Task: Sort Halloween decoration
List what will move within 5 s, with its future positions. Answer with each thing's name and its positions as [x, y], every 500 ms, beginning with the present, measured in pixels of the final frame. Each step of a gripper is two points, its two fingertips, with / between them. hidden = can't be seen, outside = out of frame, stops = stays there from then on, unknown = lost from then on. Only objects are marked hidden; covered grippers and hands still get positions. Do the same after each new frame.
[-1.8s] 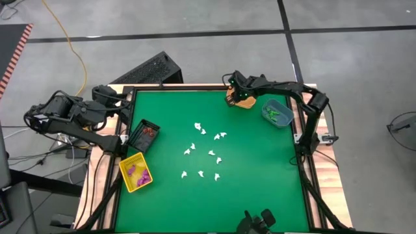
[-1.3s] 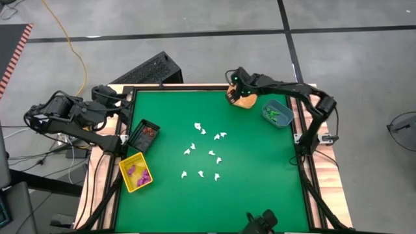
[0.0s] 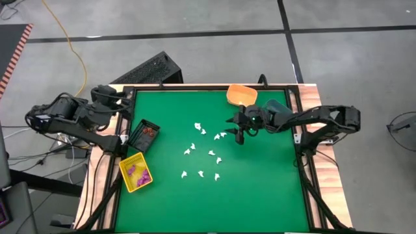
white ghost figure: [223, 135] [224, 134] [225, 133] hidden hidden hidden hidden hidden hidden hidden [237, 99]
robot's right gripper: [224, 129]/[226, 121] [223, 135]/[223, 127] [222, 138]/[222, 131] [223, 135]/[224, 132] [223, 133]/[223, 132] [223, 122]/[223, 120] [236, 95]/[237, 94] [238, 94]/[239, 94] [236, 94]/[237, 92] [232, 93]/[236, 90] [217, 109]/[219, 104]

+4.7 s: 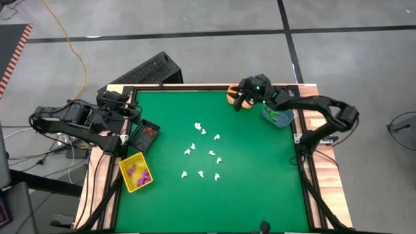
robot's right gripper: [227, 93]/[230, 89] [212, 119]/[214, 113] [201, 128]/[203, 122] [202, 131]/[203, 125] [201, 135]/[203, 130] [204, 135]/[205, 132] [204, 134]/[204, 133] [205, 116]/[206, 115] [227, 93]/[228, 93] [242, 95]/[243, 94] [243, 95]/[246, 94]

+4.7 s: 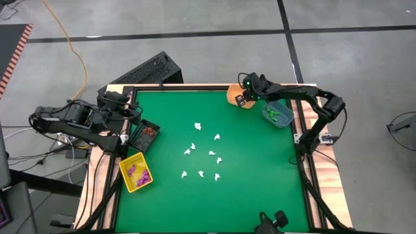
robot's left gripper: [132, 98]/[139, 103] [132, 99]/[140, 103] [132, 99]/[140, 103] [135, 104]/[141, 110] [144, 115]/[148, 120] stops
robot's right gripper: [244, 95]/[245, 94] [242, 96]/[246, 94] [228, 101]/[231, 97] [213, 128]/[213, 122] [211, 140]/[211, 134] [215, 139]/[215, 133] [215, 139]/[214, 131] [217, 143]/[216, 137] [217, 141]/[217, 138] [213, 136]/[214, 134] [220, 111]/[221, 109]

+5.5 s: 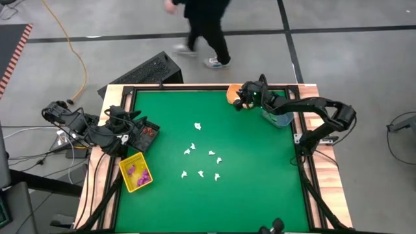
white ghost figure: [198, 127] [198, 127] [198, 127] [198, 127] [198, 127] [198, 127] [198, 127] [197, 127] [196, 128] [197, 130] [206, 115]
robot's right gripper: [237, 92]/[239, 90] [243, 92]/[245, 91] [238, 94]/[244, 90] [210, 103]/[214, 97] [195, 119]/[197, 111] [199, 123]/[200, 116] [197, 128]/[199, 120] [197, 133]/[199, 126] [198, 131]/[199, 128] [199, 131]/[199, 130] [202, 116]/[203, 115]

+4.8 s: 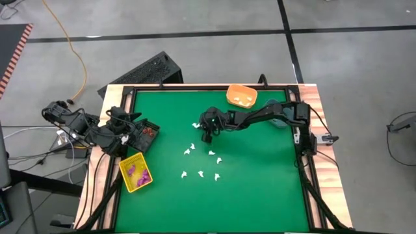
white ghost figure: [198, 126] [218, 98] hidden hidden hidden hidden [242, 98] [242, 98] [242, 98] [242, 98] hidden
robot's right gripper: [199, 127]/[199, 126] [218, 100]/[219, 99] [243, 94]/[244, 93] [245, 94]/[248, 93] [226, 104]/[229, 101] [200, 118]/[202, 114] [192, 126]/[196, 120] [193, 126]/[197, 120] [196, 126]/[197, 125] [196, 115]/[197, 115] [224, 95]/[225, 94]

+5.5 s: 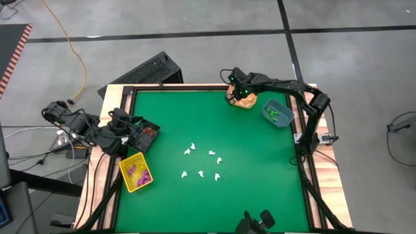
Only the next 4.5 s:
robot's left gripper: [144, 119]/[148, 124] [144, 118]/[148, 124] [145, 122]/[149, 128] [145, 123]/[149, 130] [148, 130]/[150, 138] [148, 128]/[150, 135] [148, 126]/[150, 133] stops
robot's right gripper: [234, 96]/[236, 95] [229, 99]/[235, 95] [236, 112]/[240, 107] [231, 153]/[235, 147] [215, 165]/[219, 159] [216, 157]/[220, 152] [218, 164]/[223, 160] [220, 164]/[222, 163] [215, 164]/[217, 163] [223, 144]/[225, 143]

